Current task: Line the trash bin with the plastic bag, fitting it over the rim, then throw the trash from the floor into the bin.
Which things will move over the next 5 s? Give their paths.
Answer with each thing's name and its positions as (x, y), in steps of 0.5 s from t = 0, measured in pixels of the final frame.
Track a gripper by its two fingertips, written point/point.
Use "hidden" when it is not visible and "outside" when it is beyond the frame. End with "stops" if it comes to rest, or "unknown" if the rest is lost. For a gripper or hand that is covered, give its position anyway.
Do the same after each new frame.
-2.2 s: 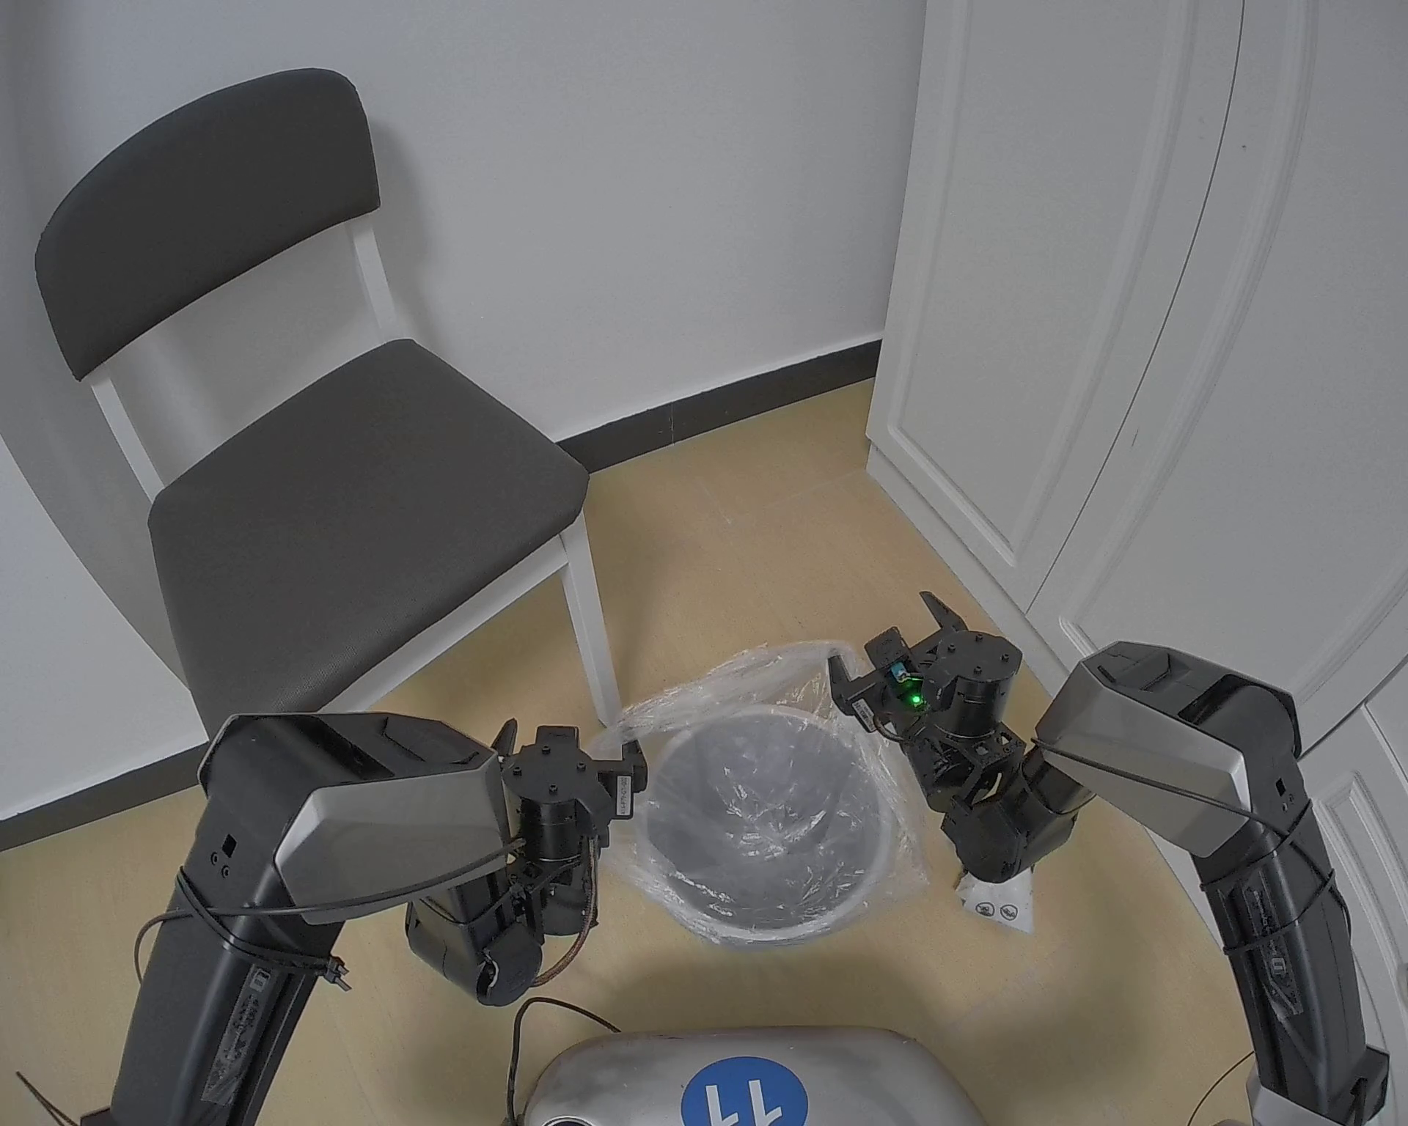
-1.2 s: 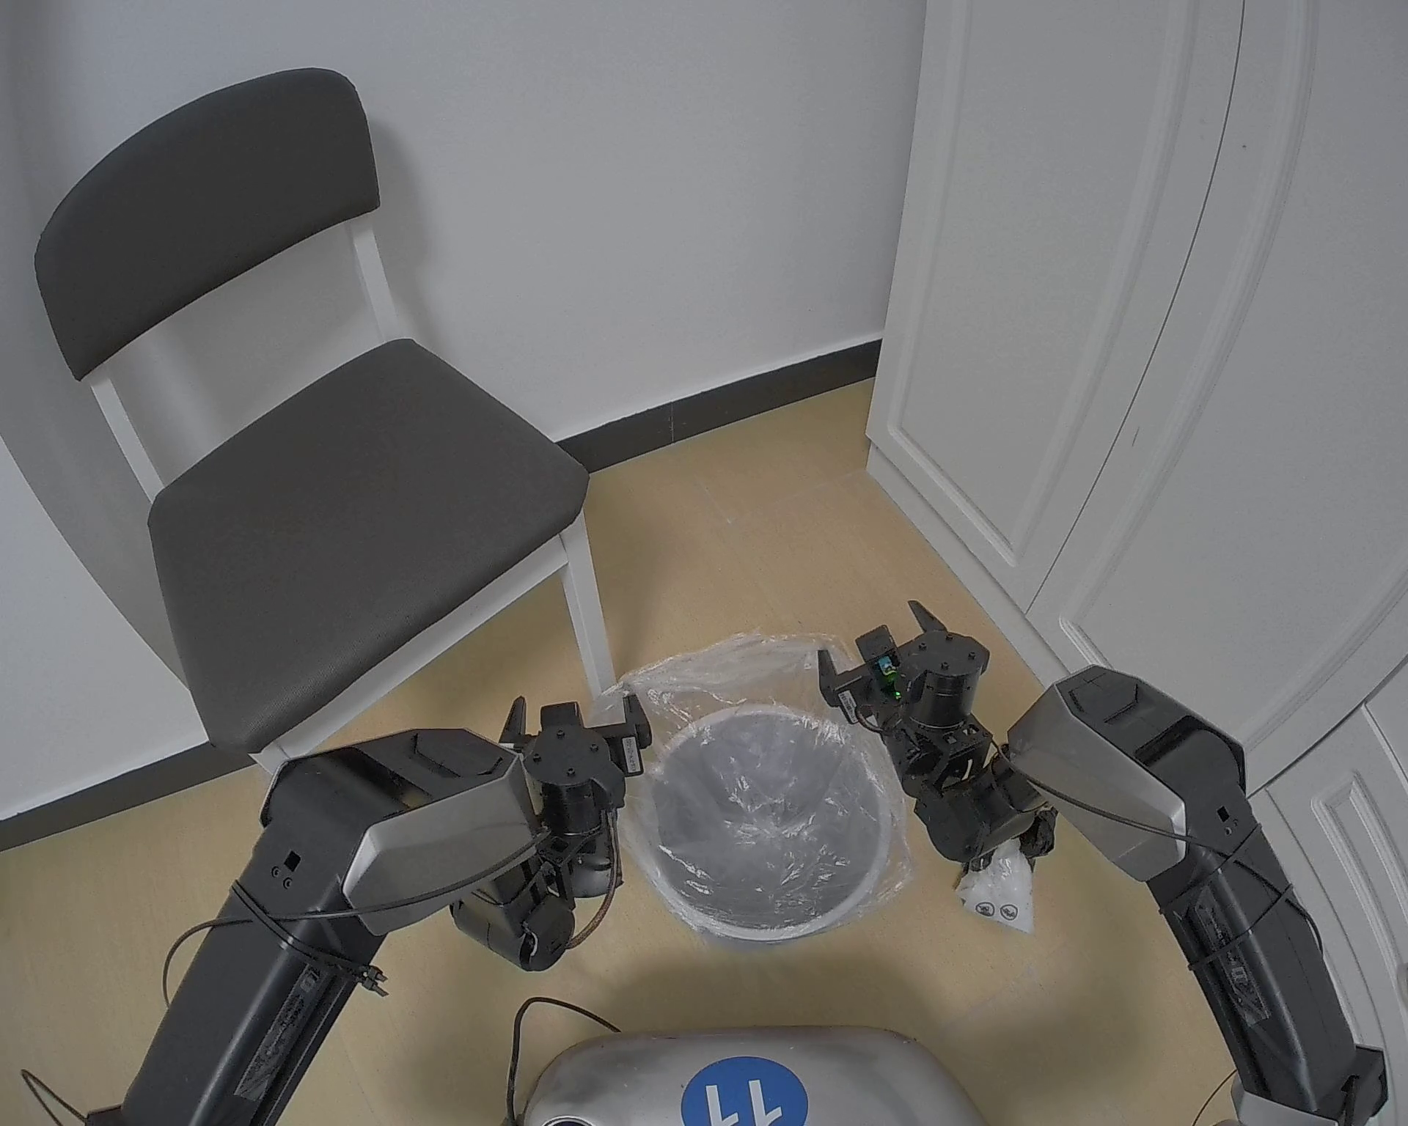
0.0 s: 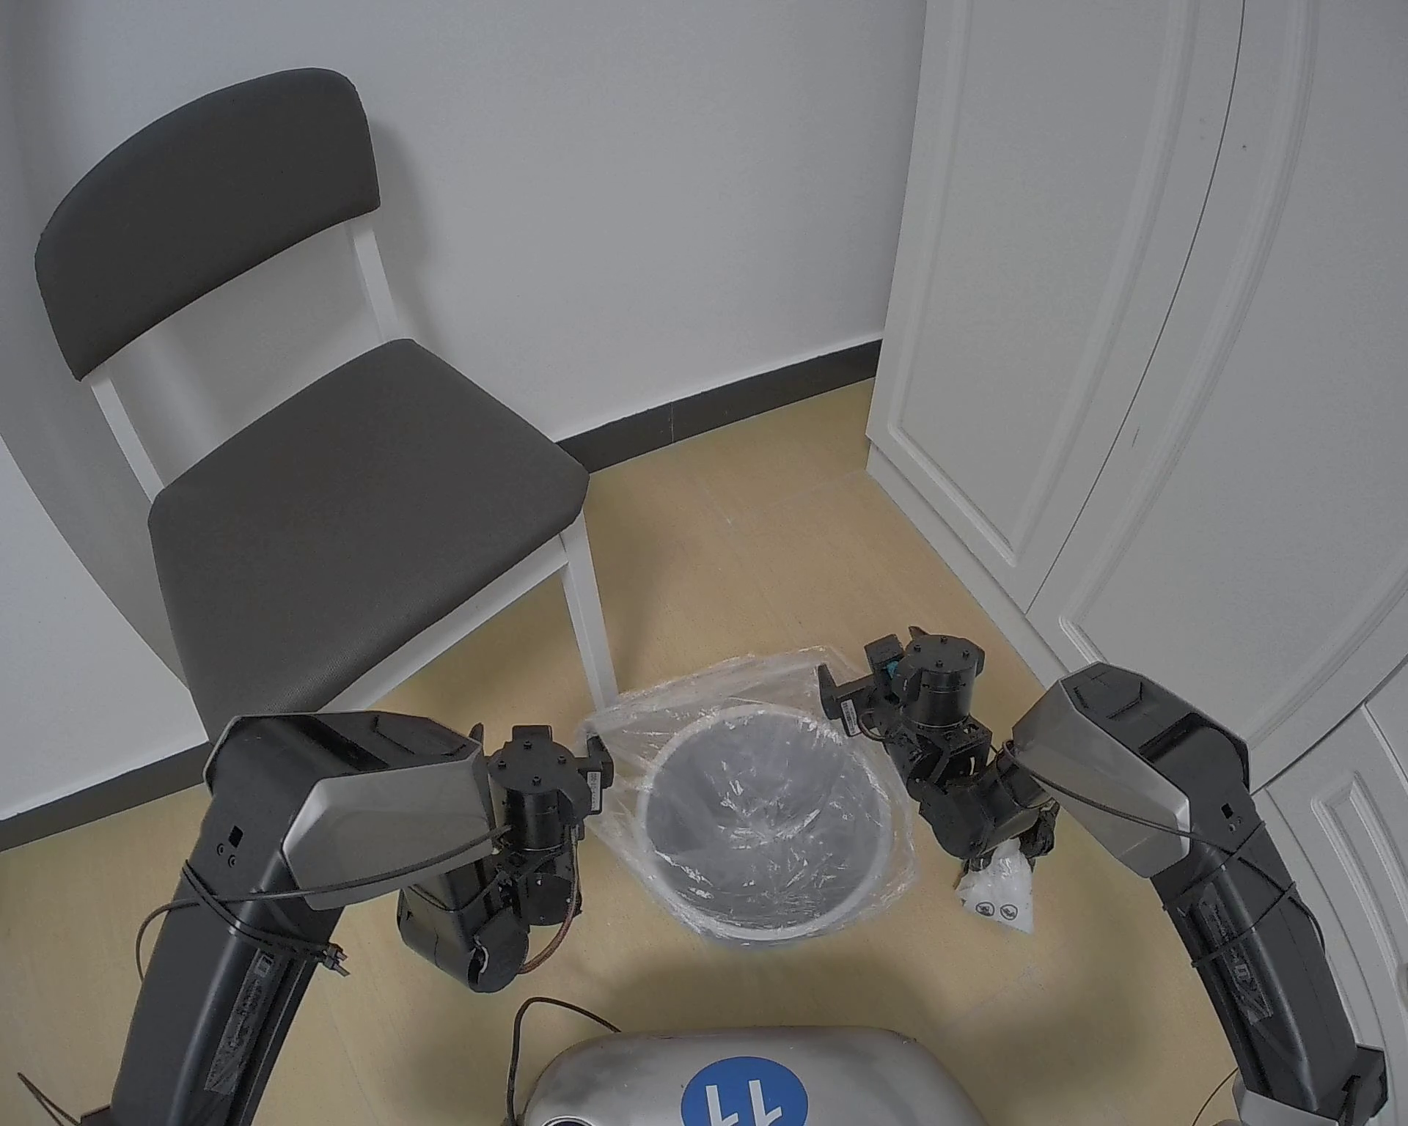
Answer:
clear plastic bag: (757, 796) (755, 802) (754, 806) (753, 803) (754, 804) (757, 818) stops
robot's left gripper: (481, 732)/(584, 730) (486, 778)/(590, 798) (479, 768)/(582, 782) (489, 752)/(590, 755) (490, 753)/(589, 757) (485, 769)/(583, 772) (482, 804)/(579, 812) (488, 786)/(590, 796) (490, 792)/(593, 803) (489, 797)/(592, 809) (494, 815)/(596, 829)
robot's right gripper: (826, 667)/(910, 632) (817, 669)/(903, 645) (839, 693)/(925, 657) (826, 675)/(910, 658) (815, 655)/(899, 644) (815, 686)/(896, 677) (831, 693)/(911, 686) (826, 690)/(912, 665) (876, 726)/(953, 682) (869, 752)/(944, 719) (875, 744)/(950, 711)

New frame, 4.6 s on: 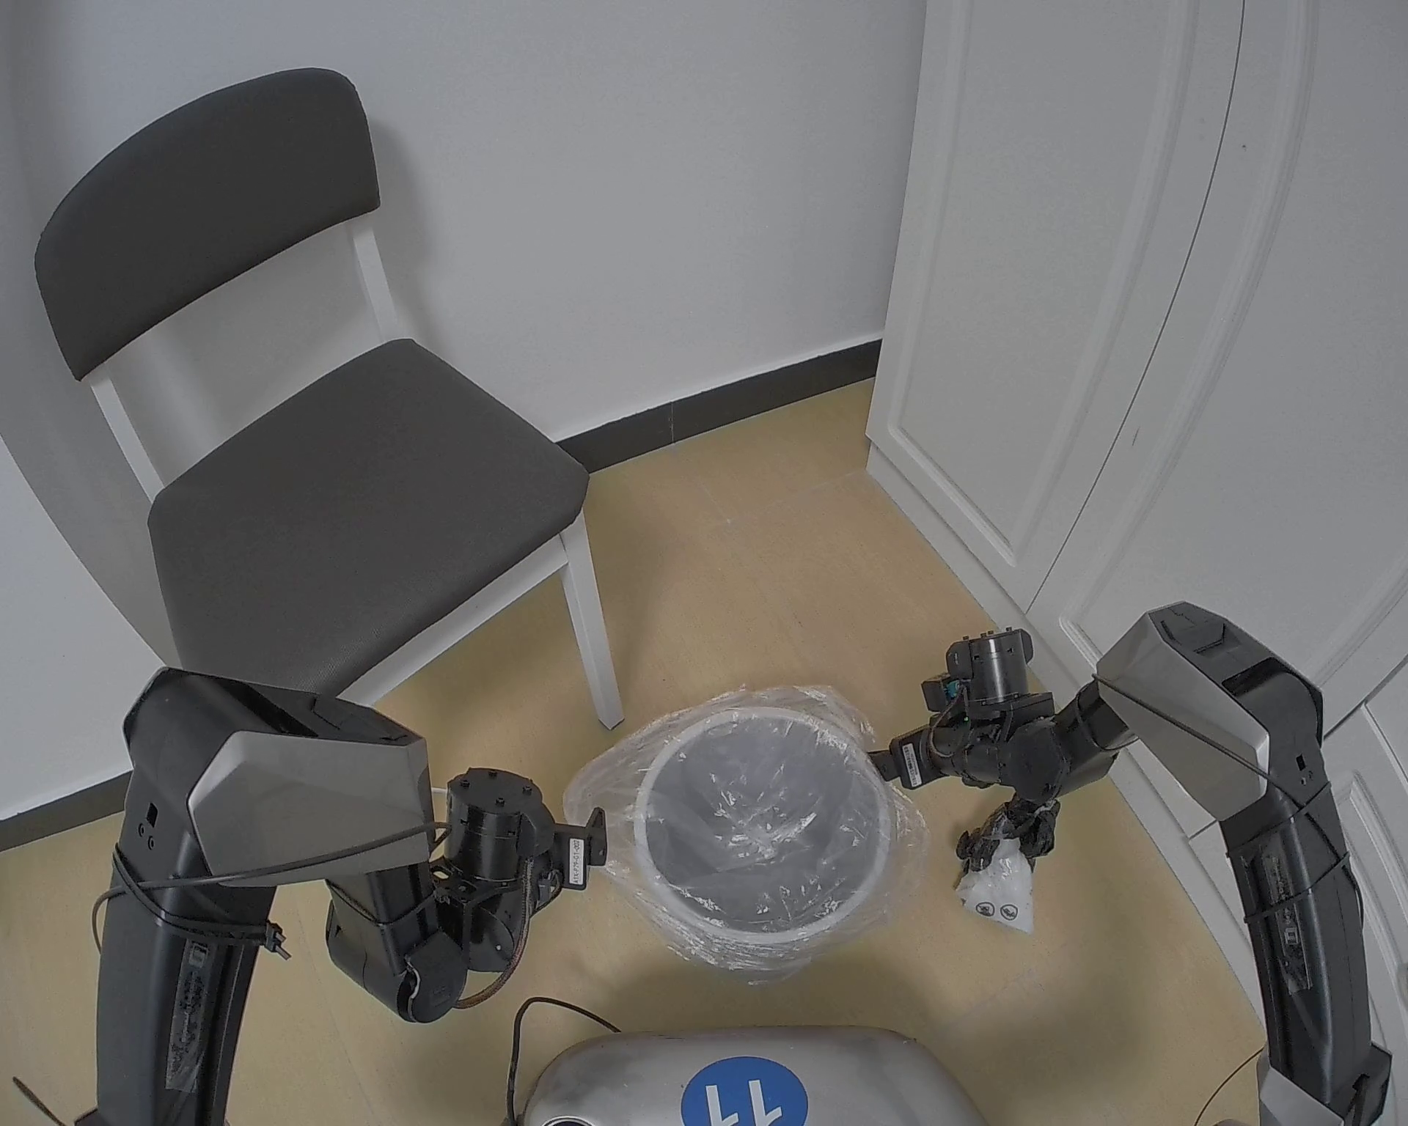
robot's left gripper: (491, 800)/(595, 814) (499, 813)/(600, 828) (507, 764)/(600, 780) (498, 751)/(586, 776) (489, 769)/(581, 793) (489, 763)/(586, 787) (538, 749)/(640, 778) (592, 741)/(692, 782) (628, 723)/(719, 775) (608, 771)/(696, 825) (621, 816)/(716, 871)
robot's right gripper: (870, 756)/(944, 724) (872, 735)/(948, 701) (871, 716)/(950, 678) (879, 709)/(958, 671) (879, 719)/(956, 681) (853, 721)/(928, 711) (853, 755)/(926, 747) (895, 740)/(968, 711) (869, 707)/(948, 664) (845, 714)/(926, 662) (790, 747)/(872, 693)

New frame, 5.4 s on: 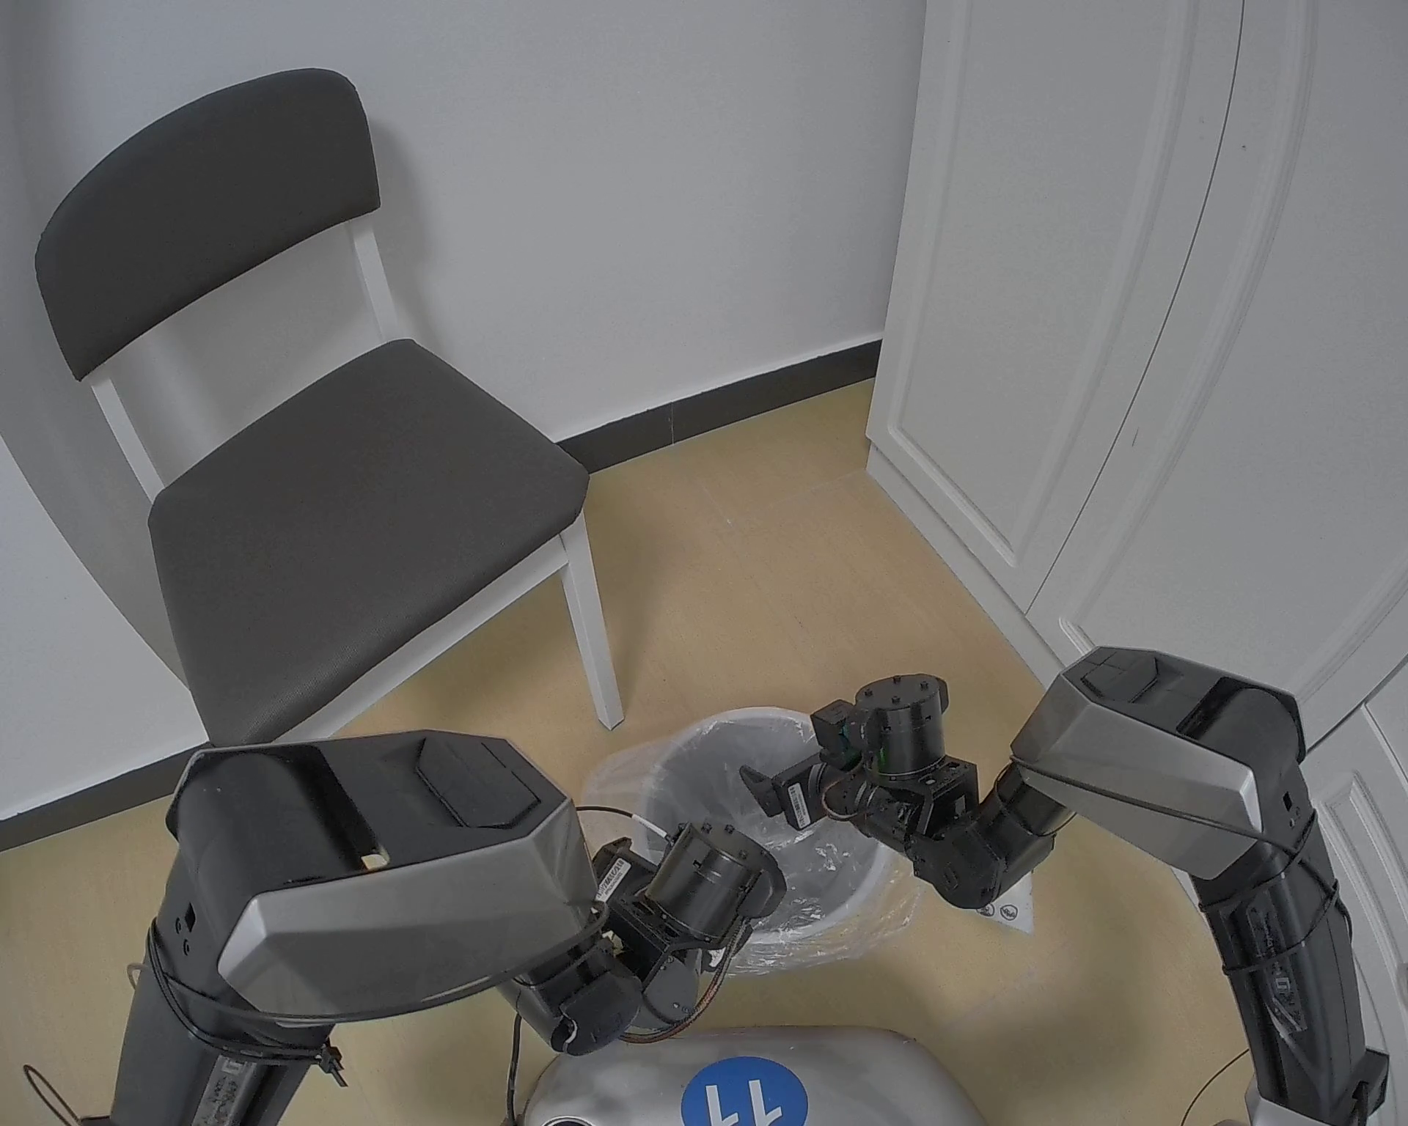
robot's left gripper: (627, 846)/(724, 901) (632, 820)/(735, 875) (621, 801)/(725, 854) (608, 780)/(705, 833) (612, 787)/(703, 841) (603, 829)/(698, 885) (604, 837)/(701, 893) (617, 831)/(717, 886) (619, 825)/(721, 880) (623, 811)/(724, 865) (593, 785)/(681, 842)
robot's right gripper: (748, 769)/(833, 722) (765, 817)/(843, 759) (791, 854)/(857, 775) (799, 897)/(855, 809) (797, 894)/(853, 804) (778, 934)/(831, 840) (780, 907)/(837, 814) (807, 841)/(882, 768) (824, 851)/(897, 778) (849, 852)/(918, 774) (835, 838)/(908, 762)

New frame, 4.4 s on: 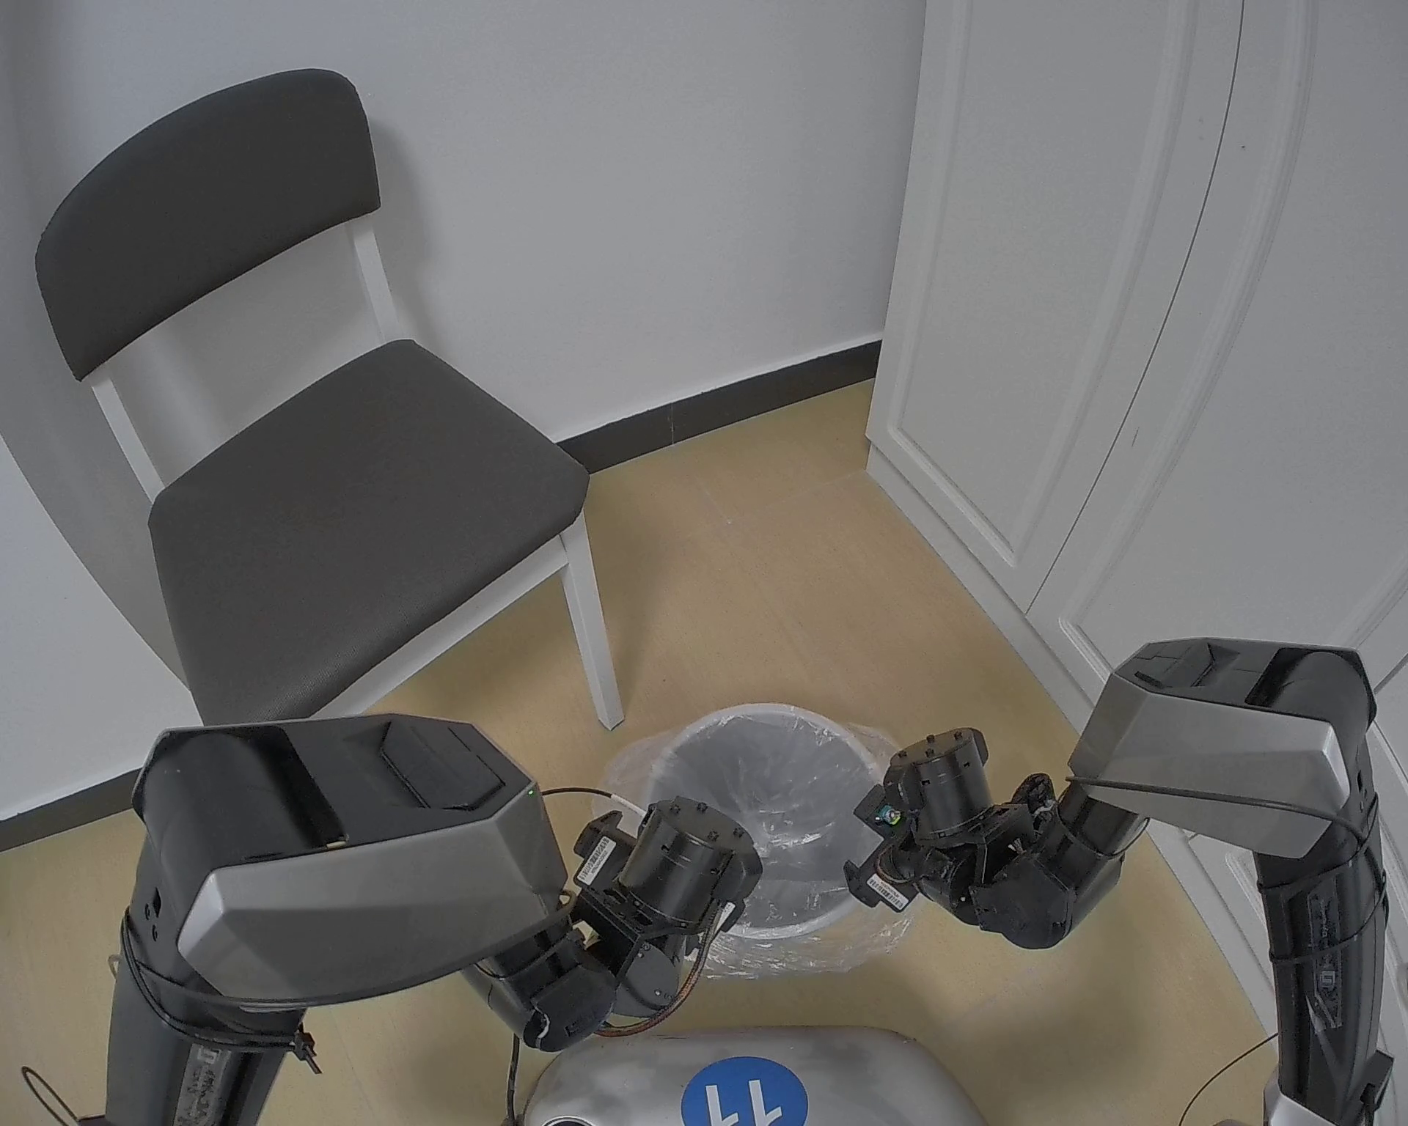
robot's left gripper: (617, 819)/(718, 874) (602, 786)/(690, 845) (589, 814)/(681, 870) (595, 823)/(689, 879) (603, 828)/(699, 882) (620, 818)/(714, 874) (632, 844)/(724, 905) (642, 852)/(737, 916) (666, 805)/(754, 865) (645, 852)/(729, 914) (655, 837)/(750, 892)
robot's right gripper: (855, 863)/(922, 783) (835, 838)/(908, 762) (848, 847)/(916, 771) (829, 812)/(905, 742) (821, 834)/(895, 768) (841, 864)/(909, 785) (838, 841)/(909, 763) (832, 827)/(906, 751) (839, 813)/(915, 740) (849, 799)/(927, 726) (857, 794)/(934, 722)

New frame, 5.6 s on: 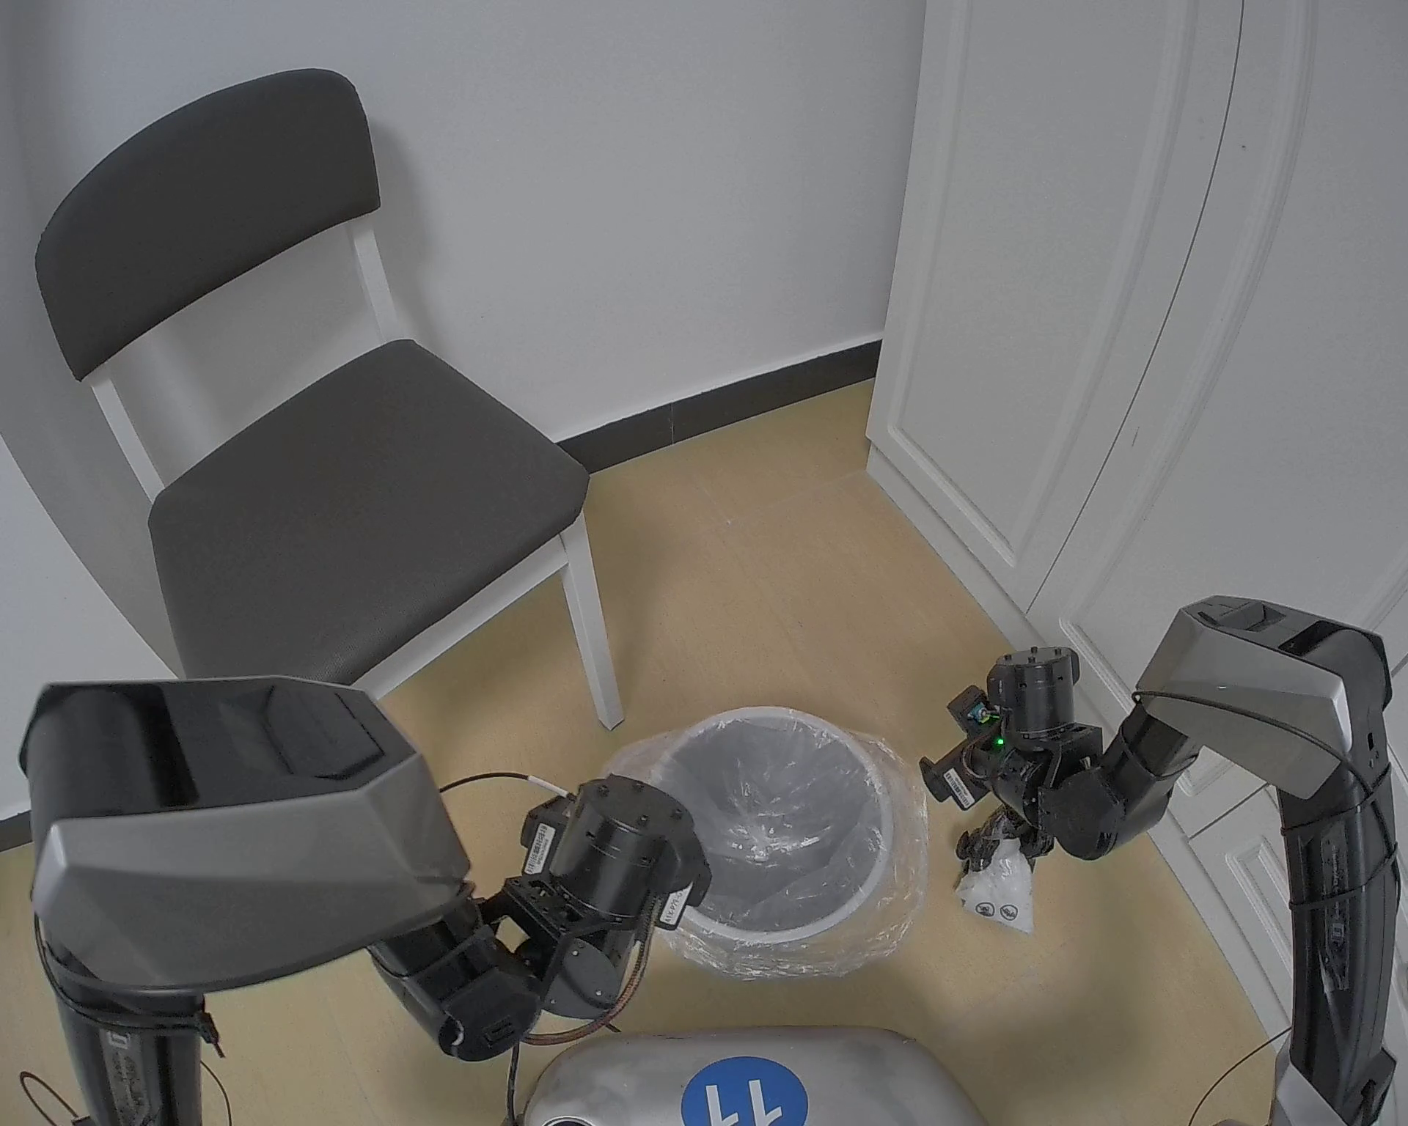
robot's left gripper: (570, 803)/(687, 844) (505, 772)/(632, 800) (475, 764)/(604, 787) (468, 757)/(598, 778) (469, 774)/(597, 796) (468, 782)/(589, 806) (473, 793)/(593, 821) (451, 784)/(575, 813) (378, 733)/(510, 760) (389, 723)/(533, 753) (393, 731)/(538, 763)
robot's right gripper: (928, 758)/(1001, 698) (869, 787)/(943, 763) (863, 754)/(940, 740) (850, 753)/(924, 736) (830, 774)/(904, 758) (870, 764)/(942, 743) (908, 745)/(985, 722) (972, 728)/(1060, 713) (1057, 760)/(1151, 754) (1090, 780)/(1183, 777) (1094, 772)/(1185, 768)

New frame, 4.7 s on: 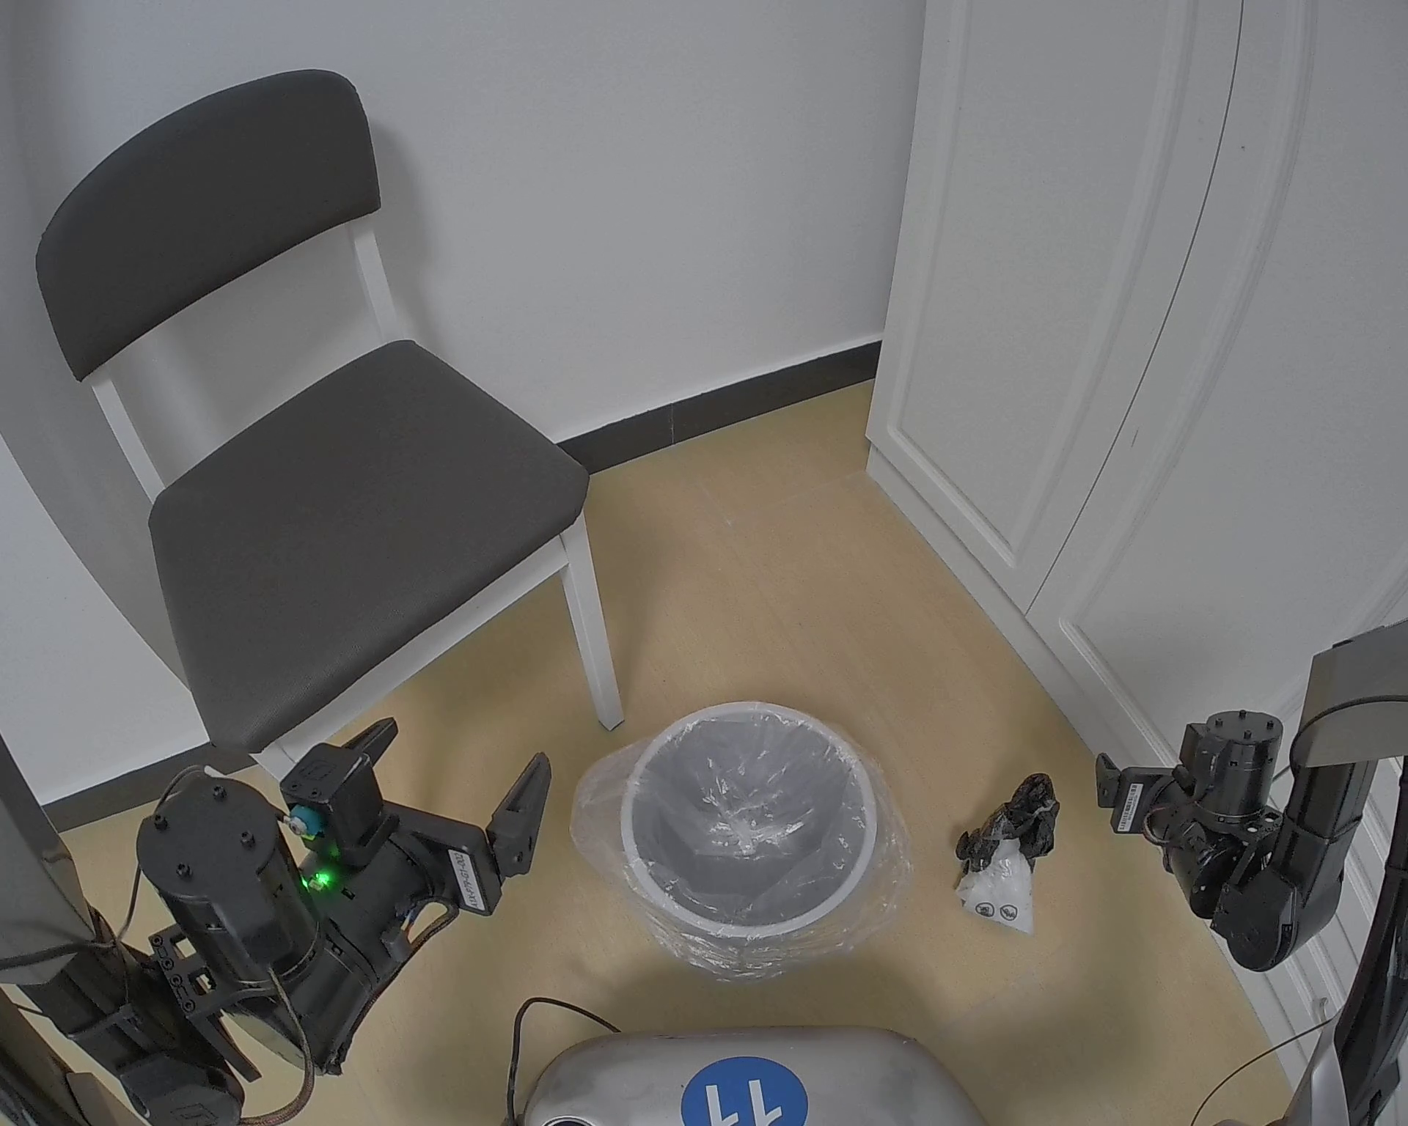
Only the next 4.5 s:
robot's left gripper: (393, 730)/(538, 762) (390, 731)/(535, 763) (356, 739)/(498, 768) (262, 735)/(383, 730) (250, 733)/(368, 722) (243, 740)/(362, 726) (248, 742)/(367, 730) (249, 741)/(369, 728) (248, 739)/(370, 725) (242, 733)/(365, 717)
robot's right gripper: (1104, 759)/(1194, 761) (1086, 770)/(1176, 767) (1071, 736)/(1165, 747) (1035, 683)/(1117, 716) (1038, 681)/(1114, 702) (1015, 748)/(1085, 767) (1018, 773)/(1083, 799) (1007, 738)/(1071, 772) (1000, 772)/(1067, 798) (997, 780)/(1065, 804)

